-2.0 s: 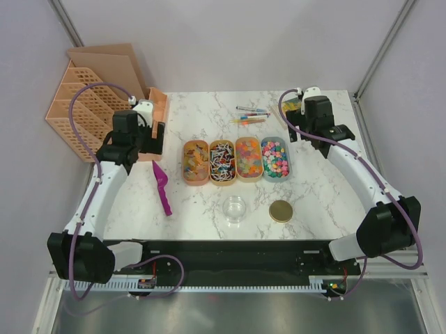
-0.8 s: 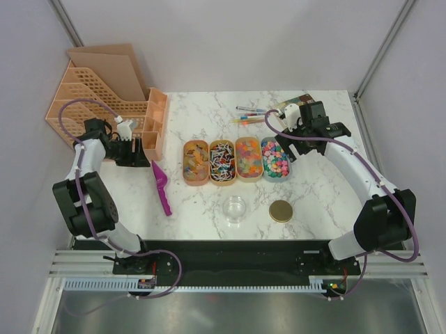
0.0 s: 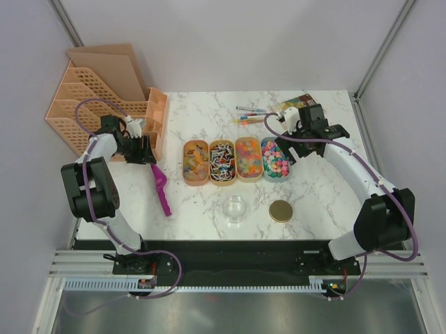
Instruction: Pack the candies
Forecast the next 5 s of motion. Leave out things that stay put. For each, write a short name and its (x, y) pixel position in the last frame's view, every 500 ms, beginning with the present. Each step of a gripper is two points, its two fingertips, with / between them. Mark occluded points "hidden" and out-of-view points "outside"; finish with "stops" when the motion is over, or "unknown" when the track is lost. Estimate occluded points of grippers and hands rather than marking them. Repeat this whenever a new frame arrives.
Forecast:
magenta plastic scoop: (162, 186) (160, 187) (142, 187) (161, 164) (171, 148) (182, 132) (193, 117) (204, 102) (215, 117) (224, 130) (213, 138)
robot's left gripper: (146, 162)/(156, 162) (151, 162)/(157, 161) (154, 163)/(154, 163) (177, 140)/(177, 140) (185, 73)/(185, 73) (201, 66)/(201, 66) (200, 68)/(200, 68) (201, 67)/(201, 67) (184, 70)/(195, 69) (175, 97)/(181, 99) (183, 100)/(183, 103)
robot's right gripper: (288, 158)/(307, 144) (288, 160)/(307, 146) (289, 161)/(308, 147) (286, 157)/(304, 141) (242, 129)/(261, 114) (214, 127)/(229, 118) (201, 133)/(211, 125) (203, 135)/(206, 133) (218, 149)/(219, 148) (232, 162)/(232, 163) (221, 167)/(221, 168)

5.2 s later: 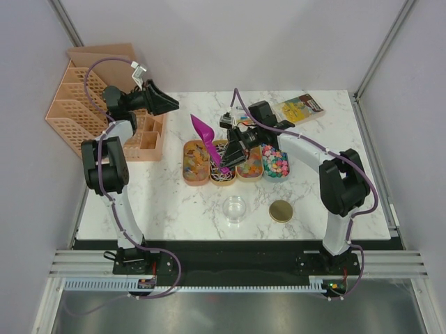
magenta plastic scoop: (208, 141) (204, 141) (199, 138) (192, 138) (191, 138) (189, 132) (179, 104) (175, 84) (183, 112) (190, 140) (198, 139)
robot's left gripper: (179, 102)/(180, 106) (188, 111)/(187, 115) (164, 105)/(165, 110) (172, 107)/(173, 112) (172, 106)/(173, 112) (158, 91)/(162, 109) (169, 82)/(172, 96) (127, 42)/(156, 57) (153, 57)/(172, 81) (161, 61)/(164, 74) (164, 76)/(165, 94)
robot's right gripper: (220, 167)/(220, 169) (217, 165)/(217, 166) (215, 164)/(215, 166) (203, 164)/(203, 165) (204, 163)/(204, 165) (205, 163)/(205, 164) (187, 139)/(186, 139) (183, 116)/(183, 115) (202, 151)/(203, 148) (212, 168)/(211, 164) (226, 164)/(226, 161)

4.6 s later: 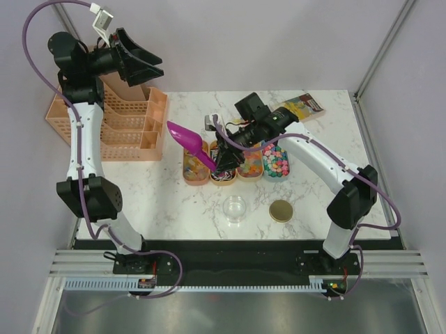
magenta plastic scoop: (190, 143) (199, 138) (209, 135) (215, 142) (212, 147) (211, 147) (216, 146) (229, 141) (224, 139) (221, 136) (221, 135)
robot's left gripper: (162, 60)/(163, 71) (164, 80)/(166, 101) (189, 66)/(202, 94) (186, 106)/(190, 135) (203, 133)/(201, 160) (208, 137)/(205, 161) (207, 143)/(206, 159) (220, 136)/(220, 147) (211, 147)/(211, 141) (212, 144)/(213, 132) (211, 144)/(212, 132)
robot's right gripper: (215, 171)/(215, 167) (229, 160)/(229, 156) (242, 148)/(242, 144) (256, 148)/(255, 144) (249, 148)/(248, 143) (248, 147)/(247, 142) (252, 160)/(250, 147) (270, 155)/(280, 127) (267, 153)/(275, 131) (251, 152)/(253, 139) (244, 148)/(245, 138)

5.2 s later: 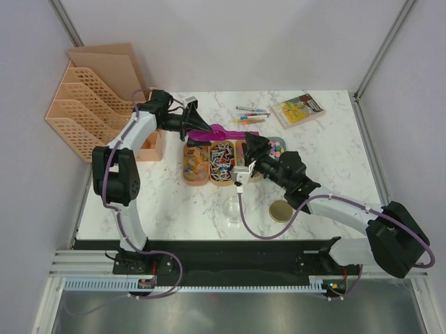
magenta plastic scoop: (220, 134) (220, 136) (222, 138) (222, 138) (224, 133) (234, 126) (277, 135) (290, 150) (301, 165) (306, 169) (314, 170)
peach tray of orange and yellow candies: (196, 162) (196, 162) (196, 162) (196, 162) (196, 162) (196, 162) (196, 162) (196, 162) (196, 162) (202, 164) (216, 167)
yellow tray of lollipops: (222, 162) (222, 162) (222, 162) (222, 162) (222, 162) (222, 162) (222, 162) (222, 162) (222, 162) (229, 163) (241, 164)
tan tray of multicolored gummies: (249, 159) (249, 159) (249, 159) (249, 159) (249, 159) (249, 159) (249, 159) (249, 159) (249, 159) (255, 159) (267, 158)
blue-gray tray of star candies: (275, 159) (275, 159) (275, 159) (275, 159) (275, 159) (275, 159) (275, 159) (275, 159) (275, 159) (281, 158) (293, 156)
portion of colorful star candies: (275, 159) (275, 159) (275, 159) (275, 159) (275, 159) (275, 159) (275, 159) (275, 159) (275, 159) (281, 157) (292, 155)
robot's left gripper: (211, 144)/(212, 132) (212, 146)/(213, 134) (213, 148)/(214, 136) (213, 148)/(214, 135) (216, 135)/(216, 124) (208, 113)/(211, 112) (183, 136)/(184, 136) (177, 156)/(177, 156) (175, 163)/(175, 163) (186, 169)/(186, 169) (201, 172)/(202, 173)
robot's right gripper: (242, 144)/(244, 133) (240, 141)/(241, 134) (237, 139)/(238, 131) (238, 137)/(239, 132) (241, 139)/(243, 133) (251, 131)/(254, 125) (282, 133)/(287, 130) (293, 157)/(299, 155) (304, 169)/(310, 169) (308, 172)/(314, 171) (315, 173)/(321, 173)

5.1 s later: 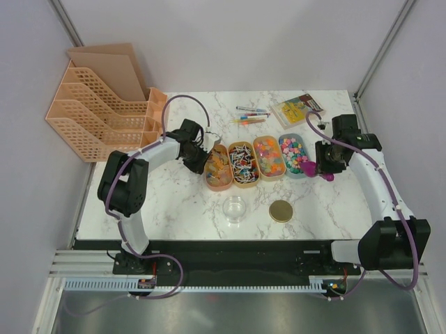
magenta plastic scoop: (316, 170) (314, 168) (310, 165) (303, 162) (301, 160) (299, 160) stops
robot's left gripper: (201, 171)/(202, 173) (200, 170)/(202, 172) (200, 168)/(202, 170) (199, 168)/(201, 169) (199, 169)/(201, 171) (197, 169)/(200, 172) (193, 172)/(197, 175) (193, 169)/(196, 172) (189, 172)/(193, 176) (187, 171)/(191, 174) (187, 165)/(191, 169)
robot's right gripper: (316, 173)/(322, 173) (316, 173)/(322, 173) (312, 170)/(318, 169) (306, 165)/(312, 164) (303, 167)/(308, 166) (299, 166)/(305, 165) (299, 167)/(304, 166) (299, 168)/(304, 167) (298, 172)/(304, 171) stops

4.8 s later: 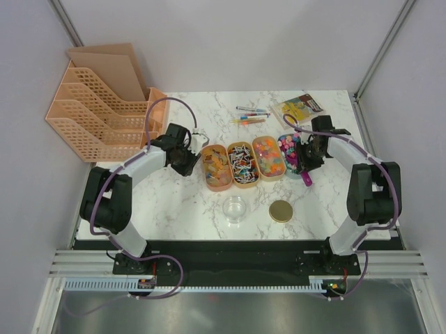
magenta plastic scoop: (298, 163) (296, 160) (297, 156) (291, 154) (274, 174) (265, 192) (260, 198) (258, 199) (257, 200) (255, 189) (251, 164)
portion of colorful star candies: (290, 150) (290, 149) (292, 146) (282, 147) (263, 172) (252, 195) (244, 206) (243, 208) (241, 210) stops
robot's left gripper: (187, 170)/(191, 173) (189, 159)/(193, 162) (189, 154)/(194, 157) (185, 149)/(189, 153) (168, 147)/(174, 151) (161, 148)/(167, 151) (162, 151)/(168, 154) (163, 149)/(169, 151) (163, 147)/(169, 150) (183, 151)/(188, 153) (221, 149)/(221, 149)
robot's right gripper: (298, 172)/(303, 171) (297, 172)/(302, 171) (299, 171)/(304, 170) (303, 159)/(307, 155) (285, 182)/(285, 176) (283, 193)/(282, 187) (279, 197)/(277, 191) (276, 191)/(275, 184) (278, 191)/(276, 184) (279, 184)/(278, 177) (266, 167)/(267, 161)

